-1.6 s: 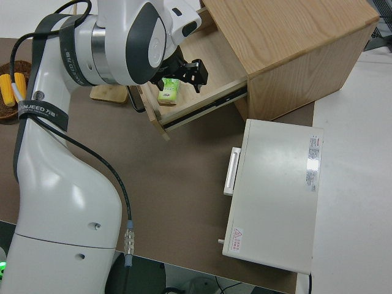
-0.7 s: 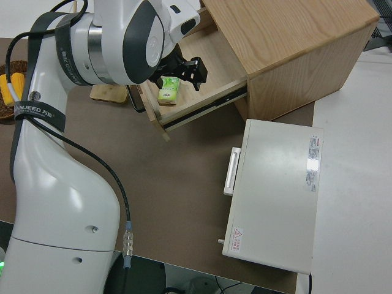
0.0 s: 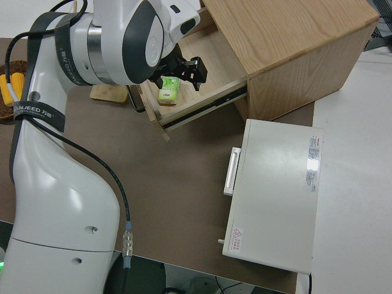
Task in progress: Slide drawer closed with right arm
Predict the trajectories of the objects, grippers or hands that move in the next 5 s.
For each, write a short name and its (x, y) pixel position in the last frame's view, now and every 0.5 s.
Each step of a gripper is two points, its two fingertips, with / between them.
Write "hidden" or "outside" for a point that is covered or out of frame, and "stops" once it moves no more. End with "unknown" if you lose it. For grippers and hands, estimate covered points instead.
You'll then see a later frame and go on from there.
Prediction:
black robot gripper: (160, 88)/(197, 91) (169, 92)/(189, 93) (178, 95)/(181, 96) (164, 94)/(167, 94) (151, 93)/(153, 93) (132, 93)/(134, 94) (107, 95)/(110, 95) (91, 96)/(93, 96) (85, 98)/(87, 98) (84, 104)/(86, 104) (83, 110)/(86, 109)

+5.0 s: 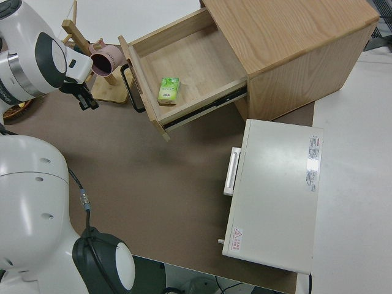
wooden drawer with black handle: (185, 73) (186, 73) (187, 72) (201, 66) (217, 58) (234, 51) (251, 43) (257, 41) (261, 39) (265, 37) (265, 37)
small green carton: (168, 91) (169, 90) (170, 90) (184, 84) (201, 76) (217, 69) (234, 61) hidden hidden hidden hidden
black robot gripper: (83, 110)/(86, 109) (101, 106)/(103, 106) (118, 103)/(121, 102) (136, 96)/(139, 95) (155, 91)/(158, 90) (175, 88)/(178, 87) (195, 85)/(198, 84) (202, 85)/(204, 84) (206, 85)/(209, 84) (210, 85)/(213, 84) (205, 82)/(208, 82)

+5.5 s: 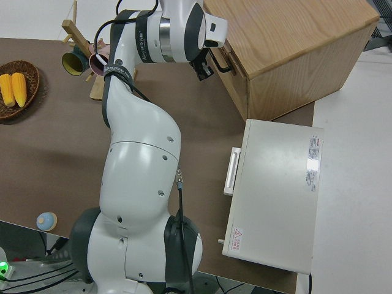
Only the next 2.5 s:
black robot gripper: (200, 80)/(203, 79) (152, 79)/(155, 79) (155, 92)/(157, 93) (157, 95)/(171, 98) (152, 88)/(182, 96) (153, 87)/(189, 93)

